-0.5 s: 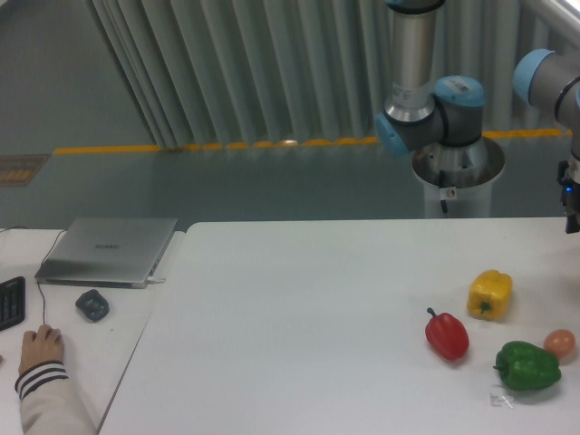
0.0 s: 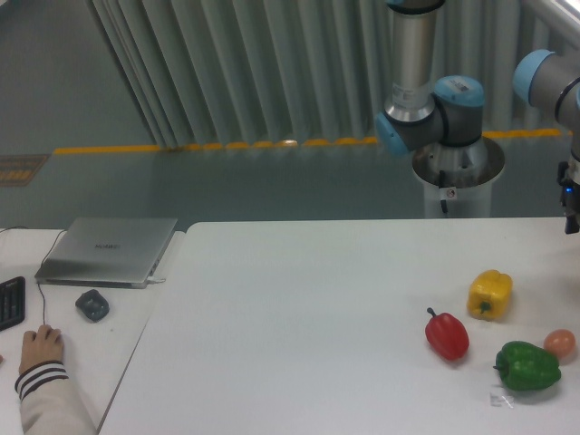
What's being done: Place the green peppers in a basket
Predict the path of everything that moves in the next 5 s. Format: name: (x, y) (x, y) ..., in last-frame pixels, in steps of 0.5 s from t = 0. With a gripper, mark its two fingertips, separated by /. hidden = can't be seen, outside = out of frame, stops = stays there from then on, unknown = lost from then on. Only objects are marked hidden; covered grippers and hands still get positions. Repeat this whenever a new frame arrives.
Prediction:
green bell pepper: (527, 366) (527, 366) (527, 366) (527, 366) (527, 366) (527, 366) (527, 366) (527, 366) (527, 366) (528, 350) (573, 308)
gripper: outside/(573, 232) outside/(568, 234) outside/(549, 249) (572, 331)/(526, 301) (577, 353)/(552, 313) (566, 373)/(545, 330) (559, 380)/(540, 336) (550, 387)/(532, 343) (542, 386)/(529, 351) (540, 367)/(531, 350) outside/(576, 299)

